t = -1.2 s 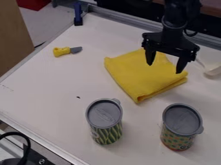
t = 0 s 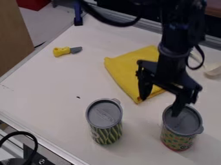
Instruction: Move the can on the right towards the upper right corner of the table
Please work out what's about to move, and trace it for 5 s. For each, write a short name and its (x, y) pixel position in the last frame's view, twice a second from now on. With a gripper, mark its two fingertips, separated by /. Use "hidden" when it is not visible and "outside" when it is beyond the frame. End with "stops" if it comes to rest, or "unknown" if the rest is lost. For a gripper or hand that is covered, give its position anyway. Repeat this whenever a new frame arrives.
orange can with green dots: (181, 127) (181, 127) (181, 127) (181, 127) (189, 118) (201, 106) (214, 95) (218, 91) stops
black robot gripper: (143, 100)/(174, 116) (142, 127)/(170, 149) (145, 134)/(175, 155) (151, 134)/(182, 153) (162, 124)/(193, 141) (177, 113)/(208, 127) (192, 102)/(220, 115) (191, 103)/(217, 116) (181, 111)/(211, 124) (152, 97)/(182, 108) (135, 89)/(164, 99)

